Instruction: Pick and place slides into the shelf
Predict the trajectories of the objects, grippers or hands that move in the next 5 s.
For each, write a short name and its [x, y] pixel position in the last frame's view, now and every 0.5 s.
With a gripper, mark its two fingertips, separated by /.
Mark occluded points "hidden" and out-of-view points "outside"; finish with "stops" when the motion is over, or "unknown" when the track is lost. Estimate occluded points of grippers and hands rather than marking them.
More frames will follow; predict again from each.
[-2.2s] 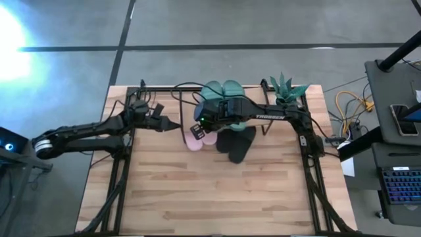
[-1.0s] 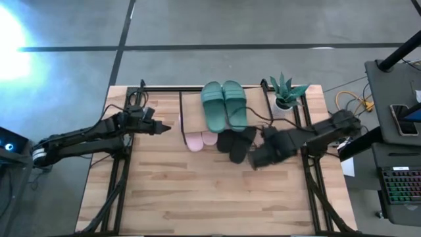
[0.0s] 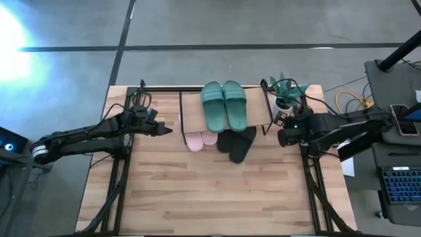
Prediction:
robot's right gripper: [285, 121]/[286, 121] [279, 115]/[279, 115] [273, 116]/[273, 116] [269, 123]/[269, 123] [268, 130]/[268, 130] [279, 137]/[279, 137] [254, 166]/[254, 166] [242, 171]/[242, 171] [247, 165]/[247, 165] [243, 173]/[243, 173] [234, 174]/[234, 173]

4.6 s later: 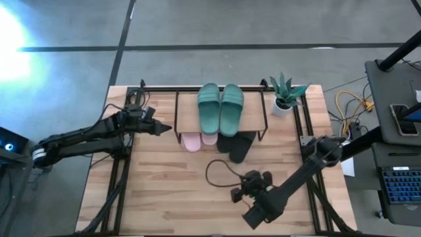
black slide: [243, 143] [243, 143] [243, 143] [245, 136] [246, 131] stops
robot's left gripper: [171, 127]/[171, 127] [172, 127]/[172, 127] [172, 127]/[172, 127] [172, 127]/[172, 127] [172, 128]/[172, 128] [172, 128]/[172, 128] [171, 127]/[171, 127] [171, 127]/[171, 127] [171, 127]/[171, 127] [171, 128]/[171, 128] [164, 133]/[164, 133]
robot's right gripper: [240, 176]/[240, 176] [232, 171]/[232, 171] [229, 162]/[229, 162] [240, 155]/[240, 155] [241, 147]/[241, 147] [237, 148]/[237, 148] [228, 159]/[228, 159] [220, 153]/[220, 153] [222, 148]/[222, 148] [221, 148]/[221, 148] [207, 153]/[207, 153]

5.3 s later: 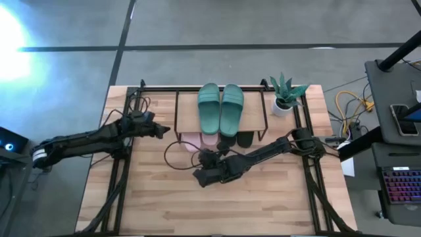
robot's left gripper: [169, 128]/[169, 128] [174, 125]/[174, 125] [180, 125]/[180, 125] [181, 121]/[181, 121] [177, 125]/[177, 125] [177, 123]/[177, 123] [175, 120]/[175, 120] [171, 122]/[171, 122] [161, 121]/[161, 121] [161, 122]/[161, 122] [155, 119]/[155, 119]
robot's right gripper: [202, 154]/[202, 154] [199, 157]/[199, 156] [196, 158]/[196, 158] [197, 157]/[197, 157] [197, 158]/[197, 158] [196, 158]/[196, 158] [192, 158]/[192, 158] [193, 153]/[193, 152] [193, 147]/[193, 147] [185, 153]/[186, 153] [184, 152]/[184, 152]

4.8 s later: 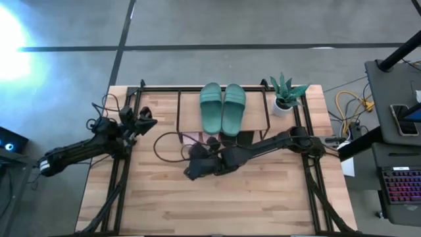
robot's left gripper: [160, 122]/[160, 122] [146, 114]/[146, 114] [144, 114]/[144, 114] [151, 111]/[151, 111] [146, 114]/[146, 114] [155, 129]/[155, 129] [157, 135]/[157, 135] [158, 137]/[158, 137] [151, 144]/[151, 144] [146, 146]/[146, 146] [143, 158]/[143, 158]
robot's right gripper: [191, 153]/[191, 153] [179, 142]/[179, 142] [206, 135]/[206, 135] [249, 127]/[249, 127] [265, 135]/[265, 135] [265, 143]/[265, 143] [273, 143]/[273, 143] [273, 143]/[273, 143] [272, 141]/[272, 141] [270, 140]/[270, 140] [269, 141]/[269, 140]

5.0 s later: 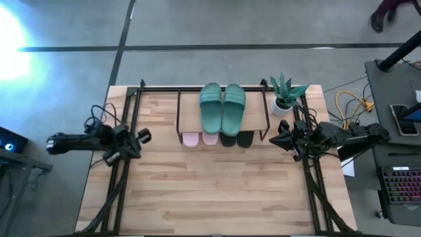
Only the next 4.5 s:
robot's left gripper: [143, 158]/[143, 158] [161, 152]/[161, 152] [167, 143]/[167, 143] [168, 138]/[168, 138] [168, 137]/[168, 137] stops

